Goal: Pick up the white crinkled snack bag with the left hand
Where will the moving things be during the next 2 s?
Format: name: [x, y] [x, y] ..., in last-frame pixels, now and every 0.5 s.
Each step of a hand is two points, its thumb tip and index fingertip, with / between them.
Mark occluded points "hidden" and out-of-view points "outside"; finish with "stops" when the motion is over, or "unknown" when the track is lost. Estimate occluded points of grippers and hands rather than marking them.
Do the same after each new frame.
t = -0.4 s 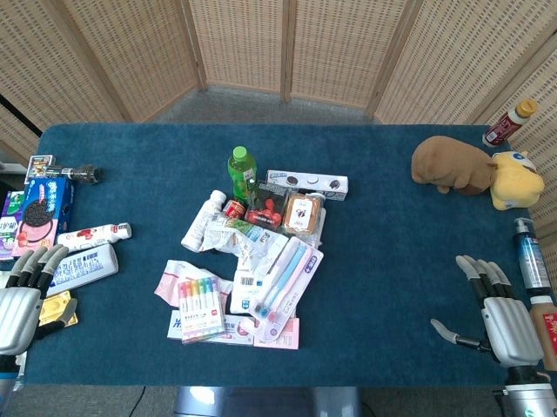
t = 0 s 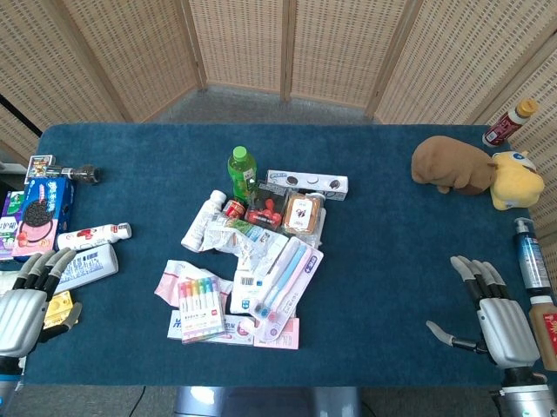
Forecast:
white crinkled snack bag: [244, 242] [244, 242] [244, 242] [245, 244] [220, 230]
left hand: [79, 305]/[74, 251] [134, 277]/[141, 222] [207, 262]/[219, 209] [221, 252]/[226, 226] [197, 255]/[197, 223]
right hand: [427, 322]/[452, 258] [440, 329]/[467, 264] [456, 333]/[488, 269] [462, 334]/[497, 271] [456, 334]/[488, 269]

